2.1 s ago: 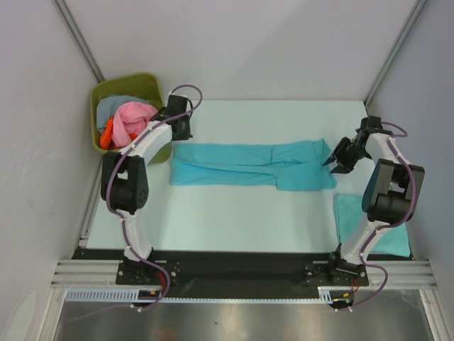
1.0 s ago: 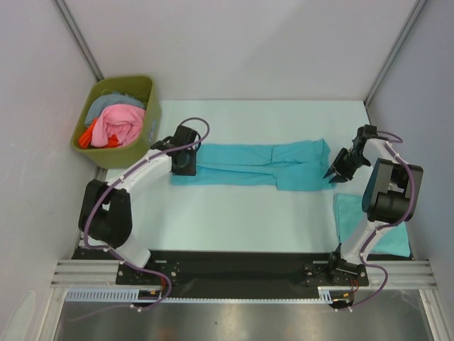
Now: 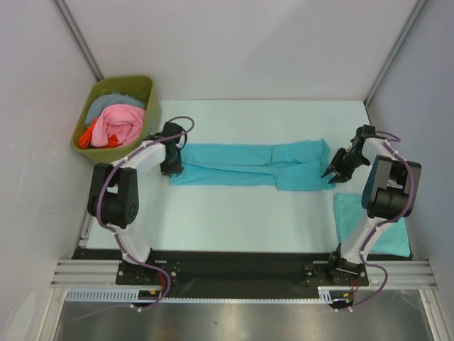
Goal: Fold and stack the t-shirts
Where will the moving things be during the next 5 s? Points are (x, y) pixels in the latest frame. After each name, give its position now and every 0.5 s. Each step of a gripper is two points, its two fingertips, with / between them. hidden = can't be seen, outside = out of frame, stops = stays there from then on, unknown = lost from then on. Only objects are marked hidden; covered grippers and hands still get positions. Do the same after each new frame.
robot's left gripper: (171, 175)/(176, 175) (170, 177)/(174, 177) (173, 179)/(174, 179) (169, 179)/(175, 179) (173, 179)/(174, 179) (173, 179)/(174, 179) (173, 179)/(173, 179) (171, 182)/(171, 182) (169, 186)/(169, 186) (167, 190)/(167, 190) (158, 187)/(171, 184)

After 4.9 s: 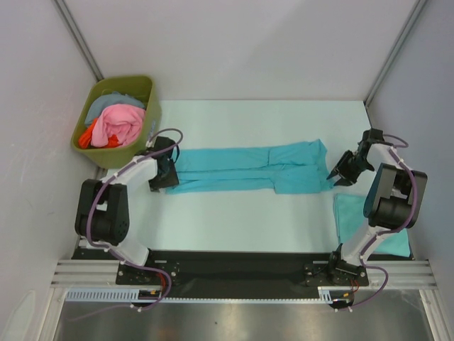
robot's left gripper: (159, 190)/(172, 187) (173, 167)/(183, 165) (184, 171)/(192, 170) (175, 173)/(184, 171) (174, 171)/(178, 170) (173, 172)/(178, 171) (165, 174)/(170, 173) (161, 177)/(168, 176) (168, 176)/(170, 176) stops
robot's right gripper: (328, 178)/(334, 184) (317, 173)/(324, 178) (312, 179)/(319, 185) (314, 182)/(321, 188) (315, 167)/(321, 172) (313, 165)/(318, 169) (310, 165)/(314, 169) (309, 166)/(313, 169) (308, 166)/(310, 168) stops

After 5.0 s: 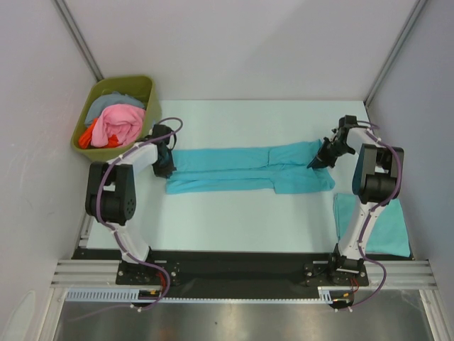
turquoise t-shirt: (255, 168) (251, 174) (248, 179) (248, 178) (252, 170) stops
robot's left gripper: (168, 177)/(168, 177) (165, 180)/(165, 180) (161, 207)/(161, 207) (161, 212)/(161, 212) (164, 187)/(164, 187) (166, 180)/(166, 180) (167, 182)/(167, 182) (167, 179)/(167, 179) (168, 178)/(168, 178) (159, 166)/(174, 163) (189, 178)/(194, 178)
robot's right gripper: (309, 168)/(309, 168) (322, 171)/(322, 171) (319, 199)/(319, 199) (319, 194)/(319, 194) (319, 173)/(319, 173) (318, 174)/(318, 174) (317, 174)/(317, 174) (318, 173)/(318, 173) (317, 173)/(317, 173) (319, 154)/(328, 159) (265, 173)/(269, 174)

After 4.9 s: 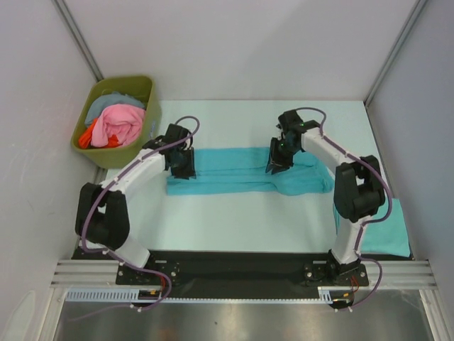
robot's left gripper: (189, 177)/(195, 177) (181, 185)/(185, 184) (179, 188)/(184, 188) (178, 187)/(184, 186) (178, 187)/(184, 186) (179, 187)/(184, 186) (179, 186)/(184, 186) (179, 186)/(184, 186) (180, 183)/(184, 182) (184, 171)/(188, 170) (180, 161)/(185, 160)
robot's right gripper: (267, 171)/(272, 172) (258, 179)/(259, 180) (257, 181)/(261, 181) (259, 182)/(264, 183) (260, 171)/(266, 172) (265, 182)/(268, 183) (268, 183)/(270, 183) (268, 171)/(271, 172) (263, 165)/(268, 166) (247, 176)/(253, 177) (249, 180)/(254, 180)

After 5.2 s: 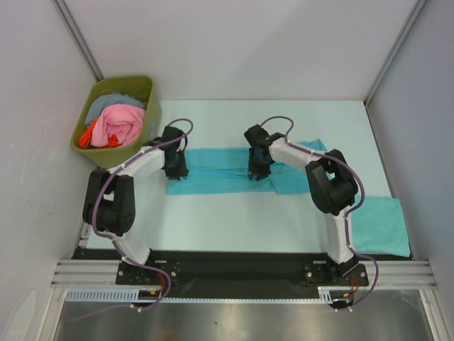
robot's left gripper: (180, 178)/(185, 177) (182, 187)/(186, 186) (181, 186)/(186, 185) (186, 182)/(190, 181) (204, 175)/(211, 174) (251, 172)/(255, 171) (269, 179)/(274, 177) (269, 178)/(274, 176) (273, 178)/(277, 176) (275, 176)/(277, 175) (275, 173)/(277, 172)
robot's right gripper: (252, 179)/(257, 179) (257, 171)/(263, 172) (261, 159)/(268, 160) (285, 172)/(289, 173) (305, 172)/(315, 176) (308, 163)/(315, 167) (307, 160)/(315, 165) (307, 161)/(314, 166) (307, 162)/(314, 167) (310, 165)/(317, 169) (311, 168)/(311, 168)

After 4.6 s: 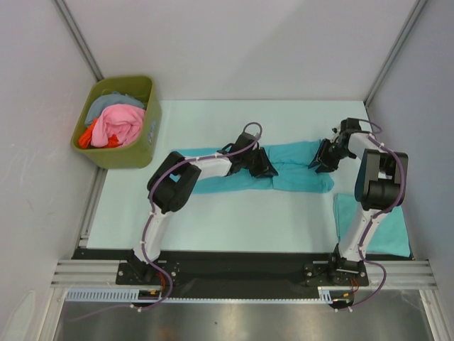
robot's left gripper: (275, 175)/(277, 174) (275, 172)/(278, 171) (273, 170)/(274, 170) (270, 172)/(270, 171) (258, 175)/(271, 172) (217, 174)/(224, 173) (194, 180)/(200, 178) (191, 185)/(196, 183) stops
robot's right gripper: (309, 167)/(315, 171) (311, 167)/(311, 167) (314, 167)/(314, 167) (314, 167)/(314, 167) (320, 163)/(328, 168) (324, 172)/(330, 175) (319, 174)/(324, 177) (320, 171)/(320, 171) (317, 161)/(321, 163) (310, 164)/(313, 166) (311, 166)/(314, 167)

